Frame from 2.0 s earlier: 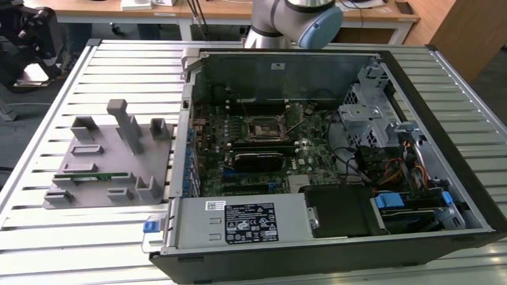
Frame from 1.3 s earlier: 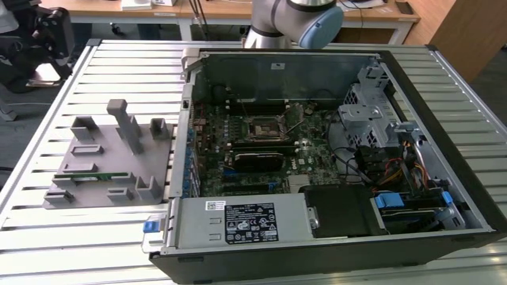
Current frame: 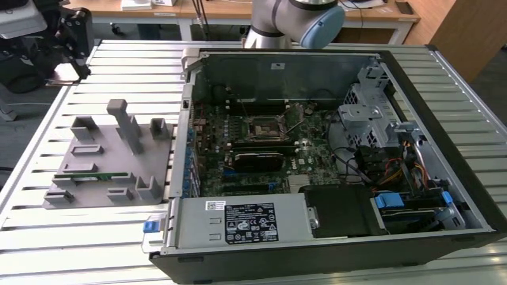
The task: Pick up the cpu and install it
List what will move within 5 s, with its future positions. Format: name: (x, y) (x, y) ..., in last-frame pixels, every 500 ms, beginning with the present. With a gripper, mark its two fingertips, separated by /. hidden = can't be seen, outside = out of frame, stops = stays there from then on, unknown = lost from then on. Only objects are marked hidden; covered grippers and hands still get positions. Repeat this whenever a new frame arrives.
silver square CPU: (63, 74) (70, 74) (77, 74) (83, 74) (90, 74) (96, 74) (102, 74) (109, 73) (115, 73) (121, 73) (127, 73)
gripper: (87, 79)/(57, 79) (92, 79)/(62, 78) (99, 79)/(69, 78) (105, 79)/(75, 78) (111, 78)/(81, 78) (117, 78)/(88, 78) (123, 78)/(94, 78) (129, 78)/(100, 78) (135, 78)/(106, 78) (141, 78)/(112, 77) (146, 78)/(118, 77)

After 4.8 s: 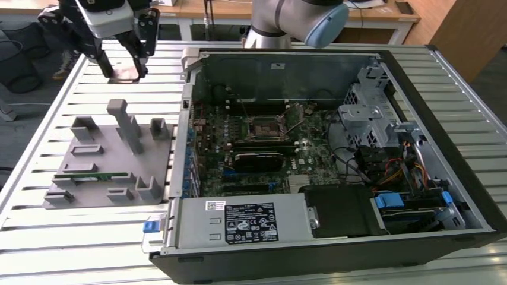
silver square CPU: (124, 73) (130, 72) (136, 72) (142, 72) (148, 72) (155, 71) (161, 71) (166, 70) (173, 70) (178, 70) (184, 70)
gripper: (144, 78)/(115, 77) (150, 78)/(121, 77) (156, 77)/(127, 77) (161, 77)/(133, 77) (167, 77)/(139, 77) (173, 77)/(145, 77) (179, 77)/(151, 76) (184, 76)/(156, 76) (190, 76)/(162, 76) (195, 76)/(168, 76) (200, 76)/(173, 75)

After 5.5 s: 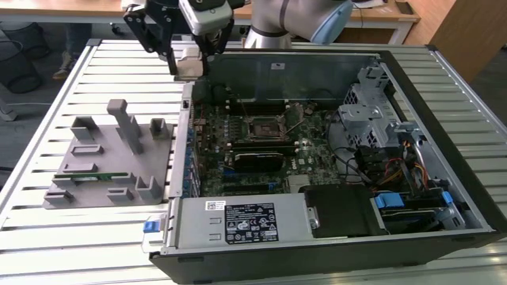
silver square CPU: (189, 70) (195, 69) (200, 69) (206, 69) (211, 68) (217, 68) (222, 68) (228, 68) (233, 67) (237, 67) (241, 67)
gripper: (206, 75)/(178, 75) (211, 75)/(184, 75) (216, 75)/(189, 74) (221, 75)/(195, 74) (227, 74)/(200, 74) (232, 74)/(206, 74) (237, 74)/(211, 73) (242, 73)/(216, 73) (247, 73)/(221, 73) (253, 73)/(227, 72) (256, 72)/(230, 72)

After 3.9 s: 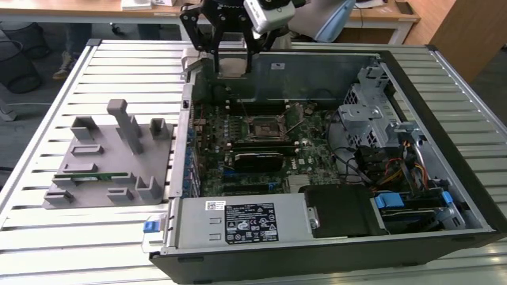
silver square CPU: (232, 67) (236, 67) (241, 67) (245, 67) (250, 66) (254, 66) (259, 66) (263, 66) (265, 66) stops
gripper: (246, 73)/(220, 73) (252, 73)/(226, 72) (255, 72)/(229, 72) (258, 72)/(233, 72) (262, 72)/(237, 71) (266, 72)/(241, 71) (271, 72)/(246, 71) (275, 71)/(250, 71) (279, 71)/(254, 71) stops

